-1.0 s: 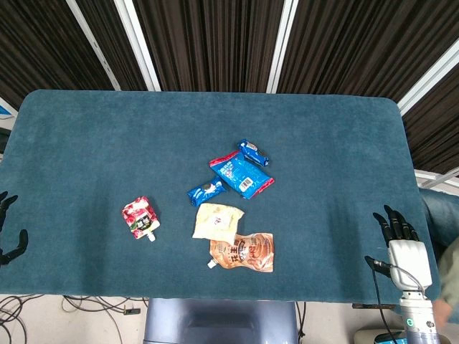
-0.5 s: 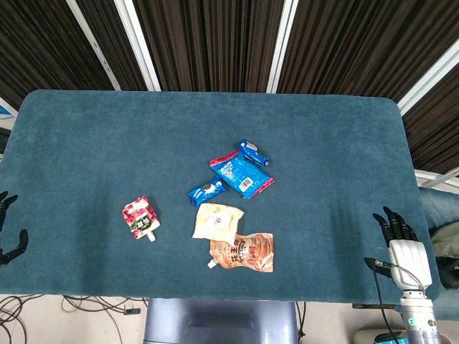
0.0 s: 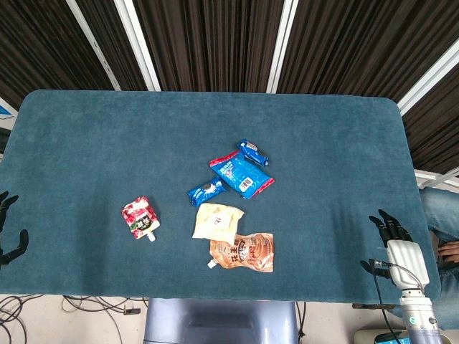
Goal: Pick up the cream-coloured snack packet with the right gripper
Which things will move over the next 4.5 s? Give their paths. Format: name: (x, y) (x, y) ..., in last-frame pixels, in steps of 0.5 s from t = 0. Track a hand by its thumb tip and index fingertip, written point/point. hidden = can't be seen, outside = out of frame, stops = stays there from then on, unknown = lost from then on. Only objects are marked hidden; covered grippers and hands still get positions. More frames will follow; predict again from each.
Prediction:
cream-coloured snack packet: (217, 222) (217, 222) (217, 222) (217, 222) (217, 222) (217, 222) (214, 223) (214, 225) (223, 210) (250, 193)
right robot hand: (361, 262)/(369, 216) (345, 264)/(347, 218) (299, 245)/(293, 200) (261, 252)/(250, 208) (241, 250)/(229, 209) (231, 249)/(219, 208) (224, 242)/(217, 210) (223, 238)/(217, 212) (232, 225)/(232, 199) (258, 207)/(262, 182)

